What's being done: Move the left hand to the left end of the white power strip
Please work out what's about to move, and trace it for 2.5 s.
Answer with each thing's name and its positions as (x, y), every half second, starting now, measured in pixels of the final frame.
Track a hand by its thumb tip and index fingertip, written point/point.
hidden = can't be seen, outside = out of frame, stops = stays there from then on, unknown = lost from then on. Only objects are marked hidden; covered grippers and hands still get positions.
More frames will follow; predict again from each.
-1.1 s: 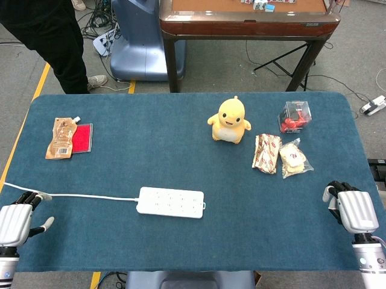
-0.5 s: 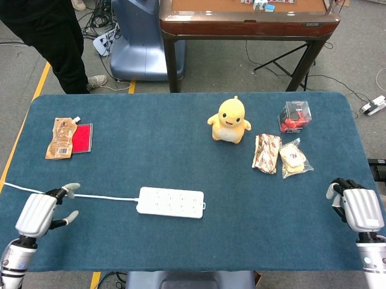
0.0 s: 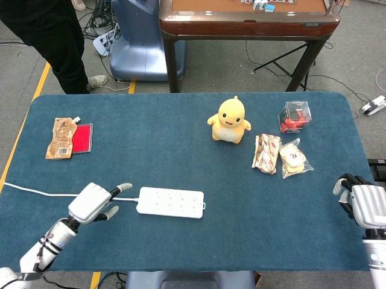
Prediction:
left robot hand: (118, 208)/(131, 185) (137, 213)/(153, 194) (137, 215)/(152, 199) (136, 213)/(150, 200) (135, 212)/(149, 200) (132, 212)/(146, 198)

